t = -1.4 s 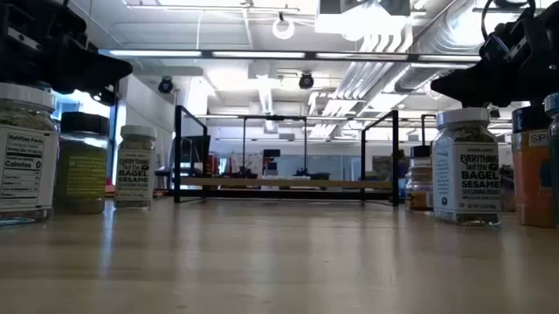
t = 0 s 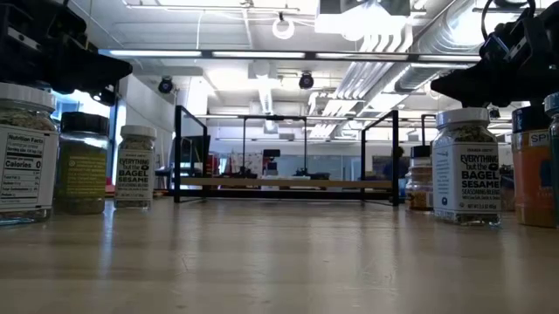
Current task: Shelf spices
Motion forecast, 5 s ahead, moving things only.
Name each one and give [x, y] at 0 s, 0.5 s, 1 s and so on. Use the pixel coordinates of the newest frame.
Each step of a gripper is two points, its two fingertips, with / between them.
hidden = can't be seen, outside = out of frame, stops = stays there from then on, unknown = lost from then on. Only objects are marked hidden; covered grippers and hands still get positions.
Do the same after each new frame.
robot's left gripper: [130, 69]/[130, 69] [130, 69]/[130, 69] [130, 68]/[130, 68] [130, 66]/[130, 66] [131, 66]/[131, 66] [145, 71]/[145, 71] stops
robot's right gripper: [431, 87]/[431, 87] [431, 87]/[431, 87] [431, 87]/[431, 87] [443, 14]/[443, 14] [416, 7]/[416, 7] [401, 17]/[401, 17] [409, 57]/[409, 57] [434, 89]/[432, 93] [432, 129]/[421, 133] [431, 153]/[419, 154] [430, 165]/[423, 164]

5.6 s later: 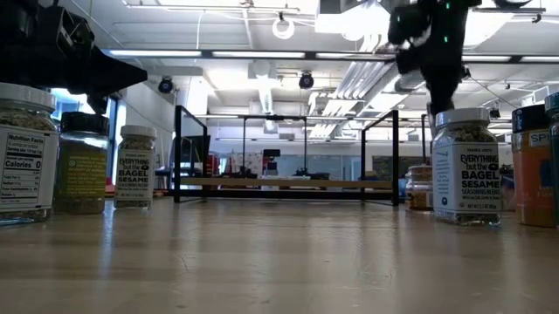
pink-labelled spice jar: [441, 126] [386, 80] [331, 120] [329, 152] [332, 155] stops
robot's right gripper: [433, 112]/[434, 115] [366, 52]/[372, 58] [319, 113]/[324, 115] [322, 139]/[327, 141] [322, 141]/[326, 143] [326, 142]/[330, 144] [327, 142]/[330, 145] [328, 133]/[331, 136] [332, 79]/[335, 87] outside/[361, 12] [476, 35]/[459, 63]

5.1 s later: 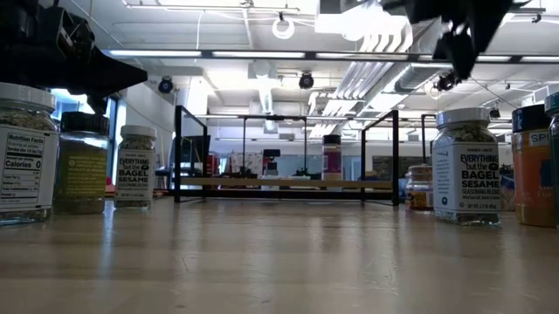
red spice jar: hidden hidden hidden hidden hidden [422, 86] [332, 80] [336, 125] [336, 136] [348, 147] [342, 149]
robot's right gripper: [479, 58]/[464, 83] [460, 116]/[448, 125] [447, 136]/[430, 143] [455, 163]/[438, 166] [454, 162]/[445, 165] [418, 45]/[415, 63] [330, 70]/[331, 81] [334, 124]/[337, 127] [333, 127]/[335, 130] [347, 137]/[348, 140] [338, 141]/[340, 143]

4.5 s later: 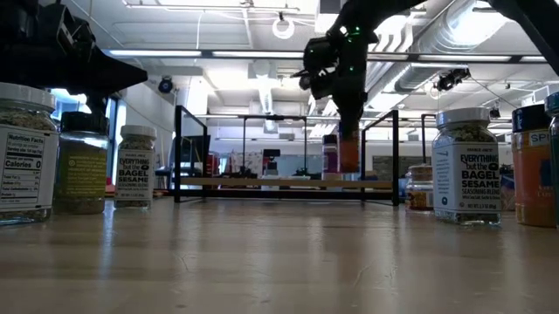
red spice jar: [348, 147] [342, 149] [336, 151] [343, 155] [341, 156] stops
robot's right gripper: [347, 137]/[348, 140] [338, 141]/[340, 143] [334, 141]/[336, 143] [340, 150]/[343, 152] [336, 147]/[340, 149] [332, 147]/[337, 149] [331, 147]/[337, 149] [331, 134]/[339, 136] [335, 99]/[338, 106] [348, 143]/[349, 144] [342, 144]/[343, 145]

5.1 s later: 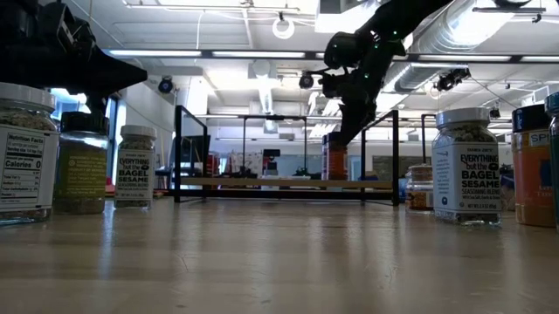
orange turmeric jar: [535, 166] [535, 166] [535, 166] [535, 166] [535, 166] [535, 166] [535, 166] [514, 123] [487, 70] [423, 81] [341, 132]
robot's right gripper: [341, 143]/[342, 144] [334, 134]/[336, 135] [333, 133]/[335, 134] [336, 112]/[337, 113] [403, 25]/[399, 34] outside/[521, 15] outside/[514, 110] outside/[518, 145] [551, 57]/[517, 77] [381, 31]/[383, 46] [339, 118]/[345, 123]

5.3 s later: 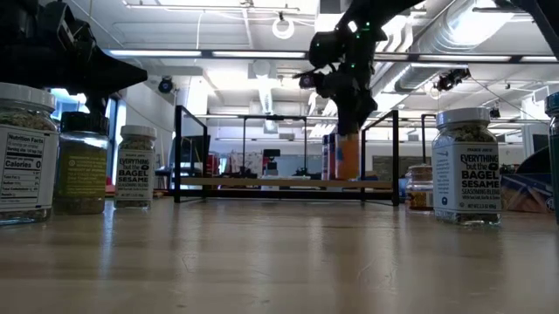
robot's left gripper: [147, 76]/[147, 76] [147, 76]/[147, 76] [147, 76]/[147, 76] [147, 76]/[147, 76] [147, 76]/[147, 76] [147, 76]/[147, 76] [147, 76]/[147, 76] [147, 76]/[147, 76] [141, 26]/[141, 26] outside [89, 8]/[90, 5]
robot's right gripper: [344, 136]/[350, 139] [334, 139]/[345, 142] [339, 130]/[349, 133] [334, 117]/[345, 123] [357, 104]/[365, 109] [363, 126]/[371, 129] [345, 120]/[354, 127] [351, 51]/[353, 66] [359, 41]/[367, 64] [334, 31]/[344, 53] [341, 38]/[347, 56]

